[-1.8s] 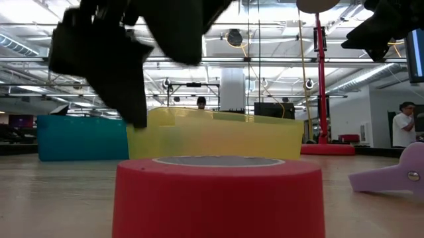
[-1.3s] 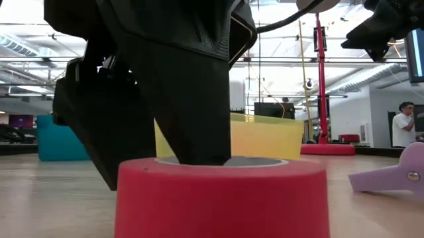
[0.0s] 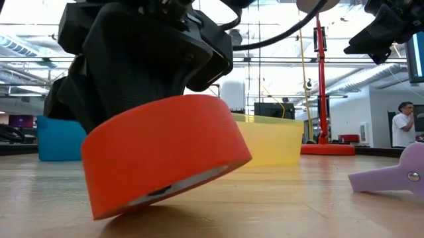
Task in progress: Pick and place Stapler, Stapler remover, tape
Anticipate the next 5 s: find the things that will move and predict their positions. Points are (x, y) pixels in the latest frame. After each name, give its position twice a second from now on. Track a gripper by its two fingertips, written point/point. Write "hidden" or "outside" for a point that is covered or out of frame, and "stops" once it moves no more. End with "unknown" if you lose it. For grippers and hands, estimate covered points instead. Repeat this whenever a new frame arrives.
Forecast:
red tape roll: (166, 157) (141, 47) (144, 42) hidden hidden hidden hidden hidden hidden hidden hidden
robot's left gripper: (113, 205)/(119, 204) (102, 11)/(107, 3) (139, 50)/(142, 50) (146, 95)/(147, 95) (136, 131)/(137, 132) (143, 134)/(144, 134) (142, 141)/(143, 142) (139, 140)/(142, 143) (142, 119)/(148, 119) (160, 65)/(166, 58) (171, 21)/(176, 6)
robot's right gripper: (348, 47)/(345, 53) (348, 47)/(345, 53) (348, 47)/(345, 53) (348, 47)/(345, 53) (348, 47)/(345, 53) (348, 47)/(345, 53) (348, 47)/(345, 53) (348, 47)/(345, 53) (347, 46)/(345, 52) (342, 29)/(339, 39) outside

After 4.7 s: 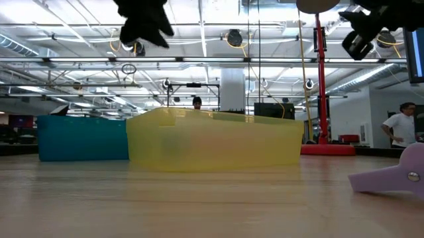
robot's left gripper: (168, 46)/(173, 36) (164, 15)/outside (160, 42)/(164, 26) (123, 48)/(122, 33) (95, 57)/(91, 44) (91, 60)/(86, 48) stops
robot's right gripper: (348, 1)/(340, 14) outside outside outside outside outside outside outside outside outside outside

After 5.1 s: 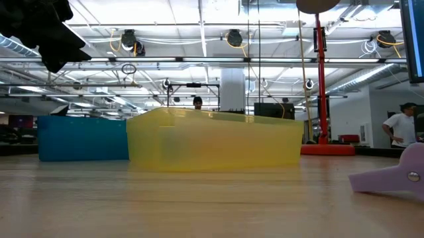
blue tape roll: hidden hidden hidden hidden hidden hidden hidden hidden hidden (251, 3) (243, 4)
robot's left gripper: (91, 60)/(86, 48) (91, 60)/(86, 48) (91, 60)/(86, 48) (91, 60)/(86, 48) (91, 59)/(87, 48) (93, 61)/(90, 50) (94, 59)/(91, 48) (104, 32)/(100, 17) (112, 15)/outside outside outside
robot's right gripper: outside outside outside outside outside outside outside outside (370, 27)/(371, 35) (238, 12)/(239, 17) (230, 27)/(231, 31)

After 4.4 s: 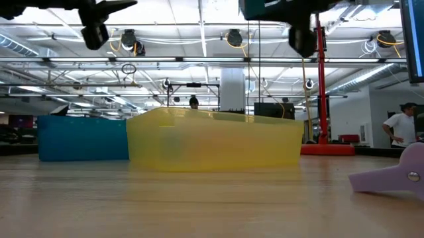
blue tape roll: (253, 3) (245, 4) (236, 5) (226, 7) (212, 12) (205, 19) (175, 51) (144, 82) (120, 107) hidden hidden
robot's left gripper: (136, 1)/outside outside outside (216, 2)/outside (217, 4)/outside outside (177, 69)/(178, 64) (148, 87)/(149, 85) (140, 112)/(142, 111) (144, 140)/(146, 139) (145, 146)/(147, 145)
robot's right gripper: (245, 11)/(246, 16) (231, 26)/(232, 30) (228, 22)/(229, 26) (227, 18)/(227, 22) (210, 32)/(211, 36) (210, 31)/(211, 37) (218, 33)/(220, 49) (218, 26)/(219, 42) (217, 27)/(219, 43) (217, 30)/(219, 46) (216, 34)/(218, 48)

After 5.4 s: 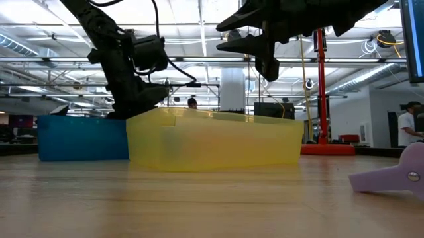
robot's left gripper: (145, 146)/(151, 143) (155, 120)/(164, 109) (137, 51)/(139, 25) outside/(8, 6) outside outside outside outside outside outside outside/(10, 16)
robot's right gripper: (216, 34)/(218, 48) (216, 33)/(218, 48) (220, 30)/(220, 43) (236, 36)/(234, 48) (279, 36)/(276, 47) (288, 50)/(285, 60) (288, 49)/(285, 59) (284, 53)/(282, 63) (282, 55)/(280, 64) (282, 54)/(280, 64) (282, 6)/(277, 17)

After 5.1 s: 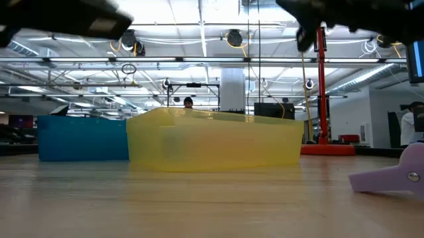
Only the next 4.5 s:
black stapler: (56, 13) (93, 0) (98, 1) (98, 3) (98, 5) (103, 10) (115, 18) (126, 29) (130, 34) (134, 43)
robot's left gripper: (37, 18)/outside outside (98, 6)/outside (96, 18)/outside (91, 22)/(92, 4) (94, 28)/(94, 11) (111, 37)/(111, 22) (122, 53)/(120, 39) (126, 55)/(121, 42) (123, 57)/(116, 44)
robot's right gripper: outside/(275, 0) outside outside outside outside outside outside/(140, 6) outside/(146, 22) (146, 2)/(149, 22) (145, 7)/(149, 23)

